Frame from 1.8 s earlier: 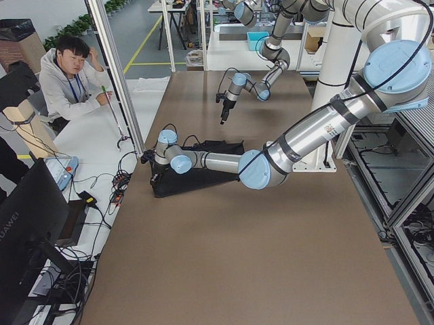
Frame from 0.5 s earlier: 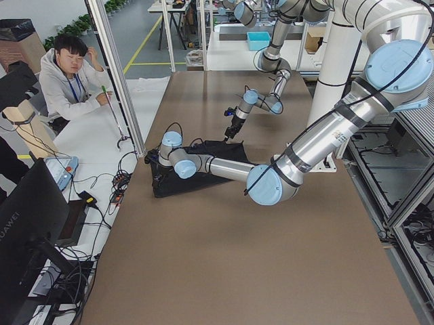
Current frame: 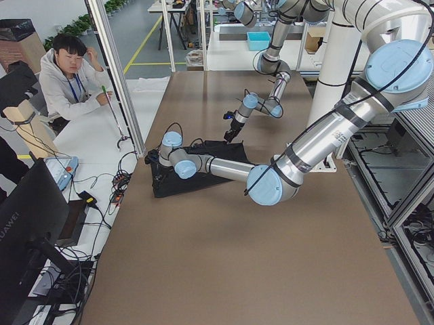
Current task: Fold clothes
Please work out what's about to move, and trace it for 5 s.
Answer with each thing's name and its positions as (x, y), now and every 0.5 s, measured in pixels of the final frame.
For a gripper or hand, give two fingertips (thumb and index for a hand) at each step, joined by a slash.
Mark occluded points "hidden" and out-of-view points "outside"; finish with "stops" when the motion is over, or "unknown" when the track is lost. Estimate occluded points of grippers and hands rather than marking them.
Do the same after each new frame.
black garment: (200, 167) (200, 167) (200, 167) (206, 164) (213, 160) (220, 157) (222, 156) (222, 156) (222, 156) (223, 154) (225, 151)
right gripper: (224, 142)/(228, 144) (223, 141)/(227, 143) (223, 140)/(225, 142) (230, 139)/(233, 140) (239, 137)/(241, 138) (247, 136)/(250, 137) (241, 133)/(243, 134) (234, 134)/(236, 134) (231, 138)/(234, 139) (228, 139)/(231, 140) (227, 135)/(229, 136)
hand on the left: (87, 53)/(87, 47) (88, 52)/(87, 47) (89, 52)/(87, 47) (91, 54)/(91, 48) (93, 55)/(95, 50) (96, 57)/(99, 52) stops

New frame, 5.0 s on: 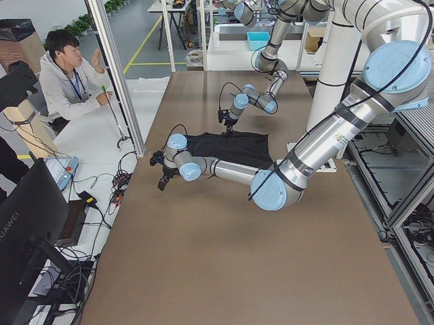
right gripper: (227, 135)/(229, 135) (236, 136)/(239, 136) (245, 137)/(249, 137) (253, 138)/(258, 138) (257, 138)/(263, 138) (260, 138)/(267, 139) (263, 138)/(270, 139) (263, 138)/(269, 139) (263, 139)/(269, 139) (263, 137)/(268, 138) (264, 134)/(267, 134)
hand on the left: (96, 54)/(98, 49) (94, 54)/(96, 48) (92, 54)/(93, 48) (90, 54)/(90, 47) (90, 54)/(90, 48) (89, 54)/(89, 48) (89, 54)/(89, 49) stops

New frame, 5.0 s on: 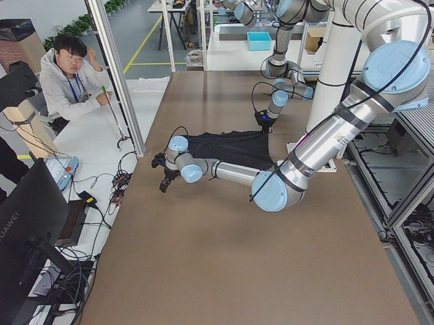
right gripper: (264, 133)/(267, 134) (262, 132)/(266, 132) (259, 132)/(263, 132) (253, 134)/(256, 134) (247, 135)/(249, 135) (240, 133)/(243, 133) (243, 134)/(247, 134) (247, 134)/(251, 134) (248, 134)/(251, 134) (246, 132)/(249, 132) (245, 130)/(247, 130)

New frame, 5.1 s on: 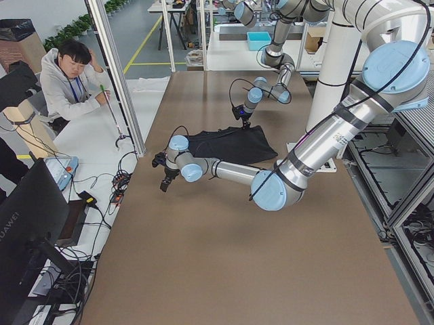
left gripper: (161, 190)/(165, 192) (161, 190)/(165, 192) (161, 190)/(165, 192) (161, 190)/(165, 192) (161, 190)/(165, 192) (161, 190)/(165, 192) (161, 190)/(165, 192) (167, 188)/(171, 190) (173, 187)/(177, 188) (178, 185)/(183, 186) (204, 179)/(208, 180)
right gripper: (244, 129)/(247, 129) (242, 131)/(245, 131) (239, 132)/(243, 132) (237, 134)/(241, 133) (230, 132)/(234, 131) (223, 131)/(227, 130) (215, 130)/(220, 129) (210, 127)/(214, 126) (204, 124)/(209, 123) (199, 121)/(203, 119) (202, 119)/(206, 116)

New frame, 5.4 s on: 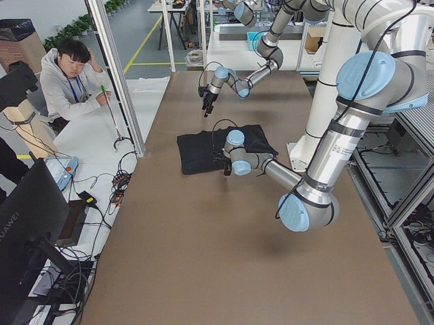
black garment: (225, 148) (225, 150) (224, 151) (223, 152) (222, 155) (221, 158) stops
left gripper: (224, 175)/(229, 175) (227, 173)/(230, 174) (229, 172)/(232, 172) (231, 170)/(234, 171) (230, 172)/(233, 172) (229, 174)/(233, 174) (243, 175)/(246, 177) (261, 177)/(265, 179) (269, 180)/(274, 182) (270, 180)/(275, 181) (267, 178)/(271, 179)
right gripper: (205, 117)/(209, 114) (205, 117)/(209, 114) (205, 117)/(209, 114) (205, 117)/(209, 114) (207, 118)/(210, 116) (209, 118)/(212, 118) (221, 123)/(224, 123) (235, 130)/(240, 128) (238, 130)/(245, 129) stops

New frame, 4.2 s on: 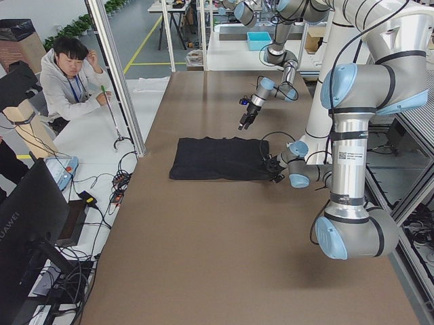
black garment: (221, 159) (221, 159) (221, 159) (221, 159) (221, 159) (221, 159) (221, 159) (221, 159) (221, 159) (224, 156) (228, 153)
left gripper: (271, 181)/(277, 183) (269, 179)/(273, 181) (266, 177)/(270, 178) (266, 177)/(270, 178) (267, 177)/(270, 178) (267, 177)/(270, 178) (267, 177)/(271, 178) (267, 177)/(271, 178) (267, 175)/(270, 177) (265, 163)/(268, 164) (263, 150)/(266, 152)
right gripper: (239, 129)/(245, 129) (239, 130)/(246, 129) (239, 130)/(246, 129) (247, 136)/(253, 135) (248, 138)/(254, 137) (249, 139)/(254, 139) (250, 139)/(254, 140) (250, 139)/(253, 140) (250, 139)/(253, 139) (253, 131)/(256, 132) (257, 124)/(259, 125)

